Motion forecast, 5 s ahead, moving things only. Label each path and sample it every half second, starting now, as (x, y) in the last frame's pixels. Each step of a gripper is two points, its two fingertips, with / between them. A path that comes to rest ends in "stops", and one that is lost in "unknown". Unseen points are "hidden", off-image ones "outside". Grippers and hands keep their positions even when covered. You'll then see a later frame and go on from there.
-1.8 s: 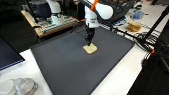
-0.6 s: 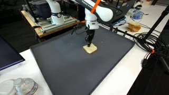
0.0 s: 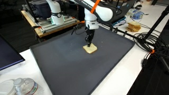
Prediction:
gripper: (89, 45)/(89, 44) (89, 45)/(89, 44) (89, 45)/(89, 44) (89, 45)/(89, 44) (89, 45)/(89, 44) (88, 45)/(89, 44) (87, 45)/(88, 44) (87, 44)/(88, 43) (86, 43)/(88, 42) (89, 41)/(90, 41) (91, 39)/(92, 38)

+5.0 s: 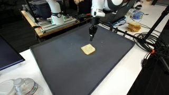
gripper: (91, 39)/(92, 38) (92, 37)/(93, 37) (92, 37)/(93, 37) (92, 34)/(93, 33) (93, 30)/(94, 29) (92, 33)/(93, 32) (95, 35)/(96, 34) (92, 41)/(94, 40) (89, 44)/(92, 43) (85, 47)/(87, 47) (83, 50)/(86, 50)

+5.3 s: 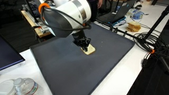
gripper: (83, 50)/(86, 50) (83, 50)/(85, 50) (82, 51)/(84, 52) (81, 52)/(83, 52) (79, 52)/(81, 53) (79, 51)/(81, 52) (80, 51)/(81, 52) (80, 50)/(82, 51) (81, 50)/(82, 51) (78, 51)/(79, 52) (75, 48)/(77, 49)

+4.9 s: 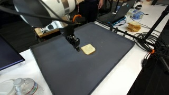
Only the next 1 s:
gripper: (75, 49)/(77, 50) (75, 43)/(77, 44) (76, 36)/(79, 36)

